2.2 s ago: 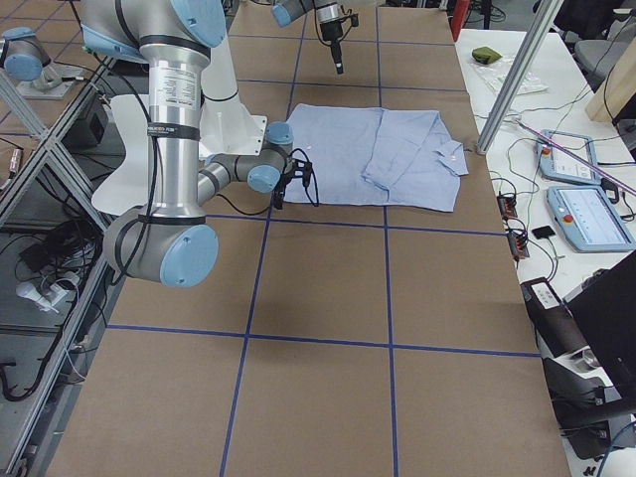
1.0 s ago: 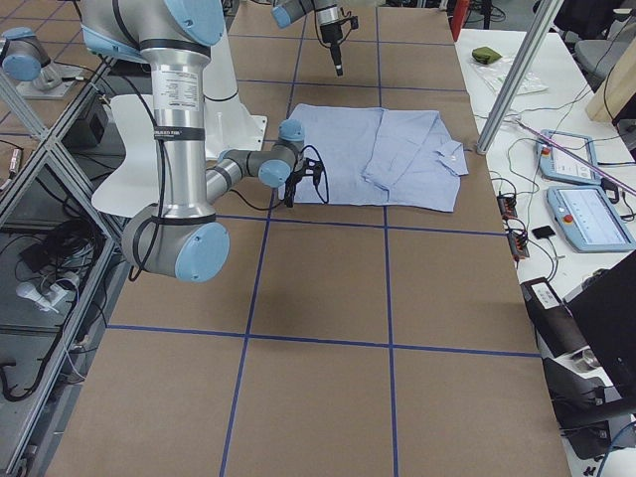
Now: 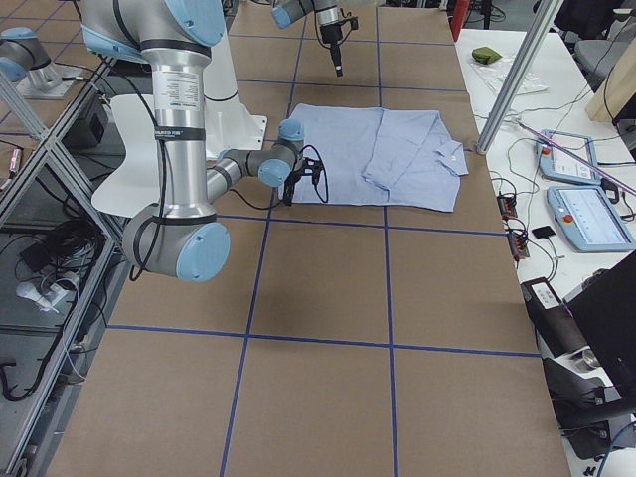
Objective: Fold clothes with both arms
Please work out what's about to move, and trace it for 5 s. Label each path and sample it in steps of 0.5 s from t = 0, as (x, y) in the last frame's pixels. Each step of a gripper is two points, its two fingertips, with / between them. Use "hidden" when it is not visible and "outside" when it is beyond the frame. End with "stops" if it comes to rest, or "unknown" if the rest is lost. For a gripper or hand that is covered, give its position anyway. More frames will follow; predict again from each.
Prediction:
robot's left gripper: (340, 73)/(340, 77) (340, 73)/(340, 77) (339, 73)/(340, 77) (339, 73)/(340, 77) (339, 74)/(339, 79) (320, 86)/(320, 93) (310, 97)/(309, 106) (311, 102)/(310, 111) stops
robot's right gripper: (291, 192)/(289, 205) (290, 196)/(289, 202) (290, 199)/(289, 202) (289, 199)/(289, 201) (290, 191)/(290, 191) (295, 186)/(295, 186) (296, 183)/(296, 183) stops

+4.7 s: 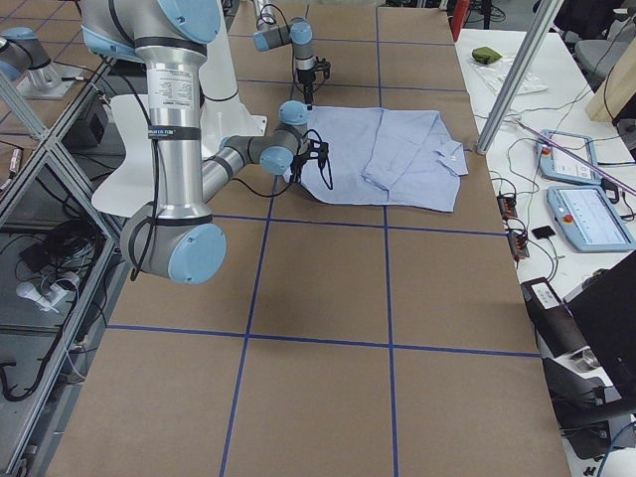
light blue shirt: (373, 156) (373, 156) (373, 156) (373, 155) (373, 155) (375, 155) (377, 154) (378, 153) (374, 150) (369, 148) (364, 145)
robot's left gripper: (310, 103)/(309, 110) (309, 104)/(308, 111) (309, 106)/(308, 110) (308, 107)/(308, 109) (308, 107)/(308, 108) (315, 97)/(315, 97) (318, 96)/(318, 96) (315, 95)/(315, 95) (308, 87)/(308, 87) (306, 84)/(306, 84) (299, 76)/(299, 76)
robot's right gripper: (298, 181)/(298, 181) (299, 181)/(299, 181) (300, 181)/(299, 181) (300, 181)/(300, 181) (301, 181)/(301, 181) (306, 181)/(306, 181) (310, 180)/(309, 181) (310, 176)/(310, 176) (306, 165)/(306, 166) (302, 157)/(302, 157) (296, 148)/(296, 148)

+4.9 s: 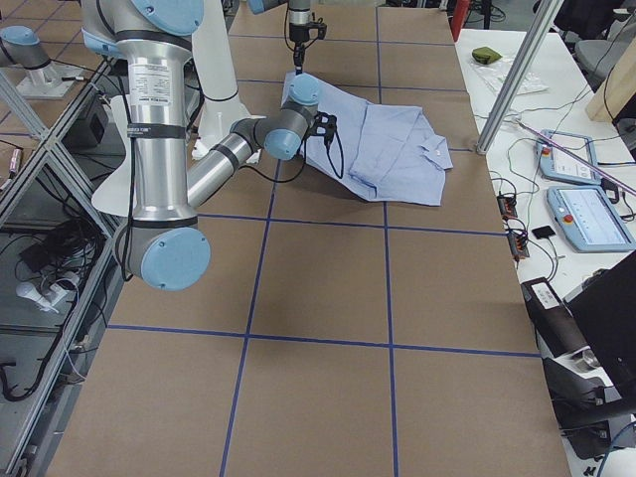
light blue shirt: (365, 145) (362, 145) (359, 144) (361, 145) (368, 146) (375, 147) (378, 146) (382, 146) (385, 149) stops
robot's left gripper: (300, 76)/(300, 77) (291, 73)/(291, 73) (289, 73)/(289, 73) (306, 76)/(306, 76) (321, 75)/(321, 75) (334, 80)/(334, 80) (351, 75)/(351, 75) (366, 73)/(366, 73) (379, 84)/(379, 85) (384, 91)/(384, 91) (390, 94)/(390, 94)
robot's right gripper: (297, 149)/(297, 150) (290, 139)/(290, 140) (292, 141)/(292, 141) (303, 150)/(303, 151) (321, 151)/(321, 152) (348, 148)/(348, 148) (370, 149)/(370, 150) (385, 152)/(385, 153) (398, 160)/(398, 161) (410, 167)/(410, 168) (415, 166)/(415, 166)

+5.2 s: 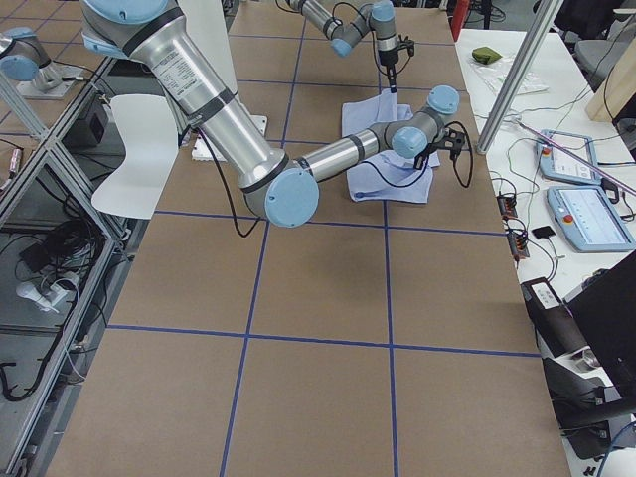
robot's left gripper: (393, 93)/(393, 93) (395, 94)/(395, 94) (397, 94)/(397, 95) (397, 93)/(398, 95) (401, 78)/(402, 87) (400, 74)/(401, 82) stops
robot's right gripper: (416, 167)/(416, 167) (415, 171)/(415, 171) (415, 174)/(415, 175) (415, 174)/(413, 183) (404, 176)/(400, 198) (375, 173)/(371, 196) (360, 178)/(357, 200) (359, 183)/(357, 198) (363, 187)/(362, 199) (360, 187)/(358, 198) (358, 189)/(358, 190)

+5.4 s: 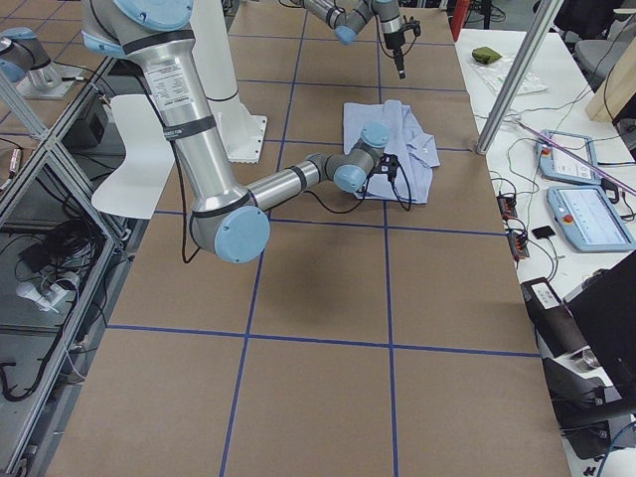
light blue shirt: (389, 152) (372, 162) (354, 171) (332, 178) (314, 184) stops
robot's left gripper: (401, 70)/(402, 79) (402, 69)/(404, 77) (402, 69)/(403, 77) (402, 69)/(403, 77) (398, 70)/(398, 78) (360, 92)/(361, 98) (331, 110)/(337, 115) (322, 117)/(328, 124) (322, 119)/(328, 127) stops
robot's right gripper: (356, 187)/(356, 187) (336, 182)/(336, 183) (301, 187)/(301, 187) (259, 185)/(259, 185) (256, 172)/(254, 183) (307, 143)/(303, 168) (328, 135)/(324, 161) (330, 135)/(326, 162) stops

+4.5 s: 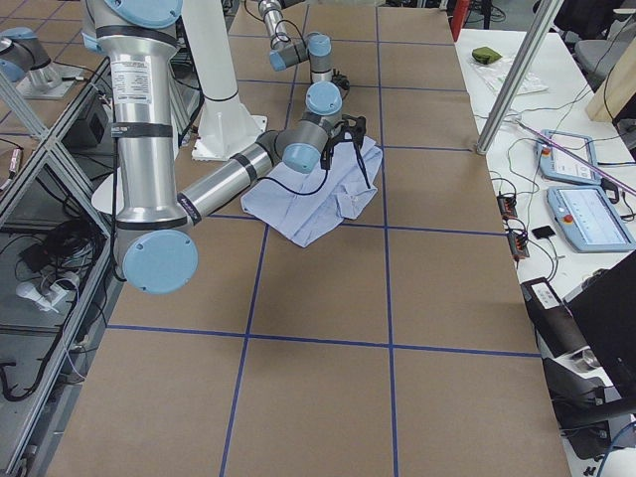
light blue shirt: (314, 184) (314, 184) (314, 184) (314, 184) (329, 170) (344, 155) (361, 146) (373, 144) stops
robot's left gripper: (322, 120)/(327, 128) (323, 122)/(328, 129) (324, 125)/(328, 131) (325, 126)/(327, 130) (331, 125)/(331, 125) (368, 105)/(368, 105) (408, 105)/(408, 105) (430, 109)/(430, 109) (432, 110)/(433, 110) (432, 103)/(436, 107) (420, 85)/(424, 90)
robot's right gripper: (332, 138)/(328, 165) (332, 139)/(328, 166) (333, 140)/(329, 167) (334, 141)/(329, 167) (335, 141)/(330, 167) (340, 144)/(335, 171) (342, 145)/(337, 172) (343, 146)/(338, 173) (344, 148)/(339, 174) (345, 149)/(340, 176) (353, 141)/(348, 164)

